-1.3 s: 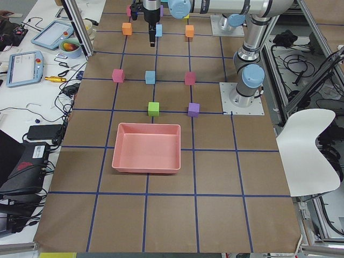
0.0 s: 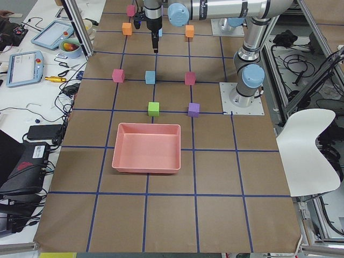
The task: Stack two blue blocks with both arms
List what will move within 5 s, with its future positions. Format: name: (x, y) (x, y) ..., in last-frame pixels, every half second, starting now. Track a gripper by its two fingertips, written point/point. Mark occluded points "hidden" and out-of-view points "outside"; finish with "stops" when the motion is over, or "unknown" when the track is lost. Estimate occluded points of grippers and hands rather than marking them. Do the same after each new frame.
light blue block: (150, 77) (150, 77) (150, 77) (150, 77) (150, 77) (149, 76) (146, 73) (143, 70) (139, 59) (136, 48) (134, 42)
light blue block: (157, 30) hidden hidden hidden hidden hidden hidden hidden hidden hidden (137, 51)
right gripper: (156, 53)/(156, 46) (151, 61)/(151, 54) (146, 69)/(146, 62) (146, 75)/(146, 68) (148, 79)/(148, 72) (148, 80)/(149, 74) (145, 77)/(146, 71) (142, 73)/(142, 67) (138, 62)/(139, 56) (135, 51)/(136, 45) (133, 46)/(134, 40)
left gripper: outside outside (156, 32)/(156, 27) (150, 38)/(150, 33) (142, 47)/(142, 42) (136, 48)/(137, 42) (136, 34)/(136, 29) (135, 21)/(136, 16) outside outside outside

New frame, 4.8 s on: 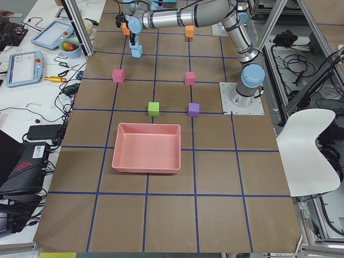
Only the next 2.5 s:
right gripper: (133, 45)/(134, 39) (134, 46)/(135, 40) (134, 47)/(135, 40) (136, 45)/(137, 39) (145, 45)/(145, 39) (152, 44)/(153, 38)

